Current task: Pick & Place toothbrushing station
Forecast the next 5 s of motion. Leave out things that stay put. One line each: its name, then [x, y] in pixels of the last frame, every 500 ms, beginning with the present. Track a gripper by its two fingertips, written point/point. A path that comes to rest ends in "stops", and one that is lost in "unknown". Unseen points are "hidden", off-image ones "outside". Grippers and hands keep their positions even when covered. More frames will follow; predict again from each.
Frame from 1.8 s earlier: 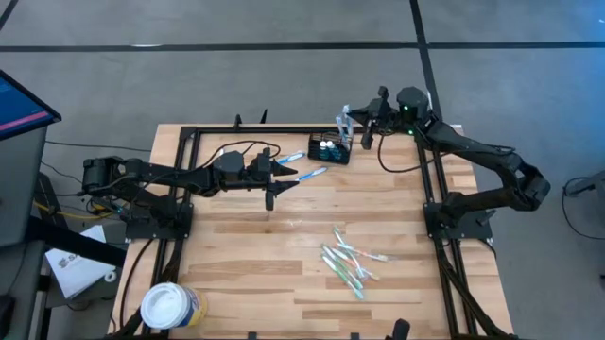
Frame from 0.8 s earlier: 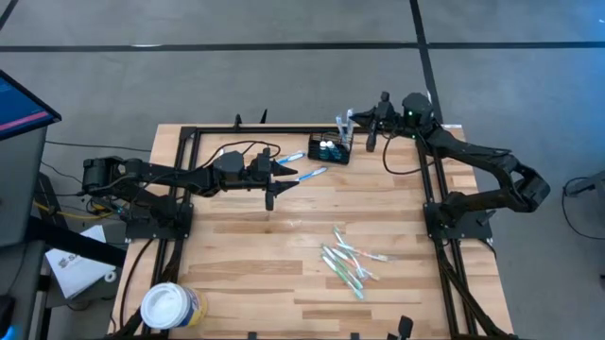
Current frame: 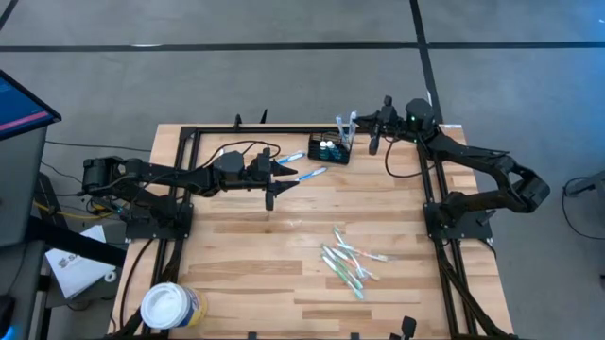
robot's right gripper: [353, 119]/[353, 119] [353, 120]/[353, 120] [350, 119]/[350, 119] [347, 123]/[347, 123] [345, 124]/[345, 124] [347, 126]/[347, 126] [346, 128]/[348, 125] [352, 127]/[353, 122] [350, 165]/[351, 160] [343, 187]/[343, 182] [341, 196]/[340, 191]

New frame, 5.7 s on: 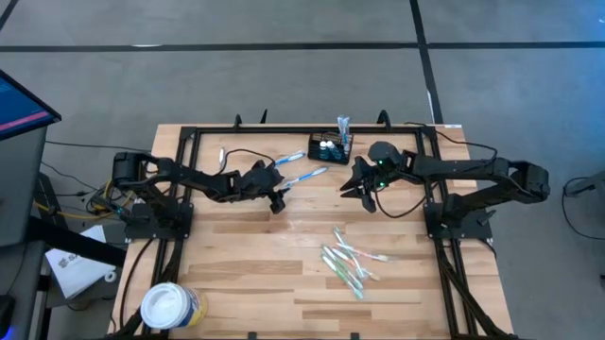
blue wrapped toothbrush: [305, 177] [305, 177] [305, 177] [303, 179] [301, 185] [298, 190] [304, 187] [310, 197] [313, 208] [315, 216] [314, 221]
robot's left gripper: [284, 178]/[290, 188] [281, 183]/[287, 195] [280, 186]/[285, 195] [280, 190]/[282, 193] [276, 191]/[276, 191] [276, 182]/[276, 182] [283, 176]/[283, 176] [291, 181]/[291, 181] [294, 191]/[294, 191] [295, 199]/[295, 199] [297, 203]/[297, 203]
robot's right gripper: [341, 196]/[340, 191] [341, 196]/[340, 191] [341, 196]/[340, 191] [341, 199]/[340, 194] [339, 198]/[338, 193] [337, 196]/[336, 191] [332, 197]/[331, 192] [329, 193]/[327, 187] [329, 198]/[327, 192] [324, 210]/[321, 204] [310, 218]/[304, 208]

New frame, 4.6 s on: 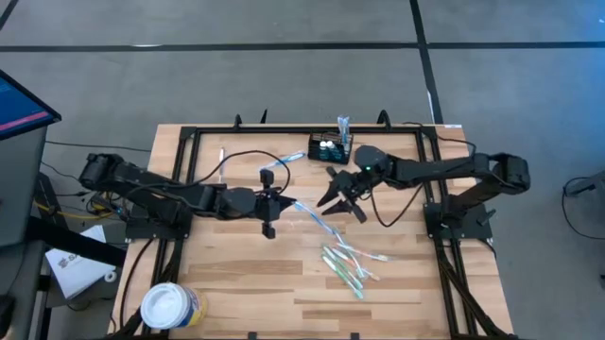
blue wrapped toothbrush: [316, 218] [314, 222] [313, 222] [313, 217] [310, 215] [311, 211] [321, 184] [331, 158] [340, 135] [344, 131] [351, 132]
robot's left gripper: [296, 199]/[296, 199] [297, 203]/[297, 203] [297, 203]/[297, 203] [297, 203]/[297, 203] [297, 201]/[297, 202] [292, 185]/[293, 189] stops
robot's right gripper: [322, 213]/[318, 206] [309, 219]/[303, 209] [308, 219]/[304, 213] [305, 214]/[305, 213] [304, 213]/[304, 213] [306, 207]/[306, 207] [318, 183]/[318, 183] [331, 149]/[331, 149] [339, 129]/[339, 129] [344, 127]/[344, 127] [356, 123]/[356, 123]

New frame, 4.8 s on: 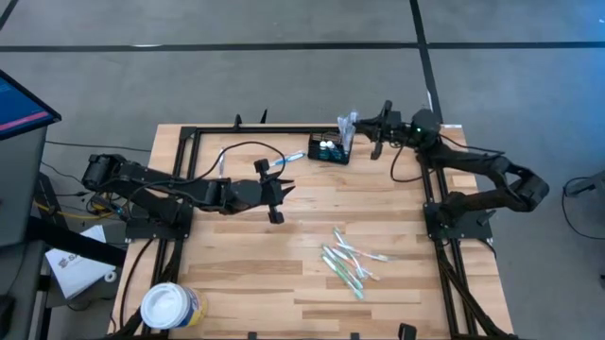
robot's right gripper: [353, 121]/[353, 121] [360, 124]/[360, 124] [356, 123]/[356, 123] [357, 124]/[357, 124] [356, 123]/[356, 123] [352, 125]/[352, 125] [349, 129]/[349, 129] [348, 133]/[348, 132] [347, 135]/[349, 131] [347, 137]/[351, 128] [349, 135]/[351, 125]

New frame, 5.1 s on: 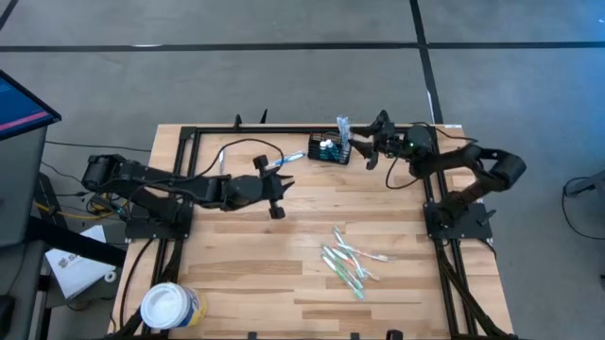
robot's left gripper: [293, 176]/[294, 180] [272, 159]/[274, 162] [268, 160]/[270, 162] [256, 167]/[261, 173] [252, 168]/[261, 178] [252, 171]/[260, 180] [254, 167]/[261, 176] [256, 166]/[262, 175] [258, 167]/[261, 172] [260, 170]/[260, 170] [262, 172]/[262, 172]
robot's right gripper: [347, 139]/[349, 129] [342, 157]/[343, 148] [340, 165]/[339, 156] stops

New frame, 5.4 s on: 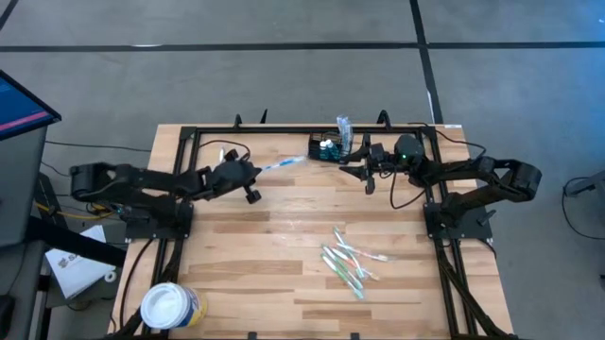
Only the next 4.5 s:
blue wrapped toothbrush: [284, 163] [283, 186] [293, 189] [304, 192] [306, 194] [308, 195] [307, 194] [307, 193] [307, 187] [317, 170]
robot's left gripper: [262, 170]/[262, 170] [263, 171]/[263, 171] [274, 176]/[274, 176] [291, 178]/[291, 178] [298, 180]/[298, 180] [300, 182]/[300, 182] [302, 184]/[302, 184] [301, 182]/[301, 183] [295, 172]/[296, 173] [291, 167]/[292, 168]
robot's right gripper: [339, 167]/[338, 160] [331, 177]/[330, 169] [313, 186]/[312, 178] [305, 190]/[303, 183] [306, 191]/[304, 185] [305, 190]/[304, 183] [304, 192]/[303, 189] [304, 188]/[304, 188] [304, 182]/[304, 182] [316, 166]/[316, 166]

